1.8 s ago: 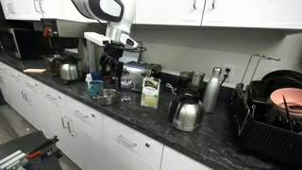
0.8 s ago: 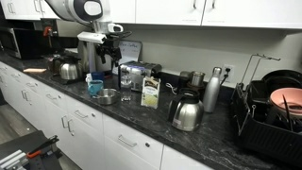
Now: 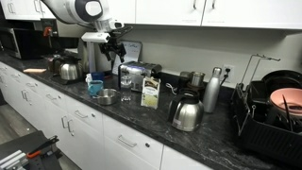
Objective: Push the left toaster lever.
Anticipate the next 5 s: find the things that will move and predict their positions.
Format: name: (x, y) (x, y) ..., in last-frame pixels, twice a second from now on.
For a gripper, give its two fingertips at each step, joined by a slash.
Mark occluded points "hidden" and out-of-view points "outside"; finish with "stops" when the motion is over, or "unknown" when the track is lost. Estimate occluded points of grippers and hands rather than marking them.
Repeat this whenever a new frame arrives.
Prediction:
gripper: (123, 62)/(110, 60) (125, 61)/(113, 60) (128, 61)/(117, 60) (128, 61)/(117, 60) (129, 62)/(119, 62) (130, 64)/(126, 64) (130, 64)/(130, 64) (128, 67)/(128, 67) (127, 68)/(127, 68) stops

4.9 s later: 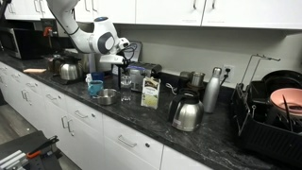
gripper: (125, 70)/(125, 70) (125, 72)/(125, 72) (125, 74)/(125, 74) (125, 77)/(125, 77) (125, 77)/(125, 77) (125, 78)/(125, 78) (125, 78)/(125, 78) (125, 78)/(125, 78) (125, 78)/(125, 78) (125, 78)/(125, 78) (126, 76)/(126, 76)

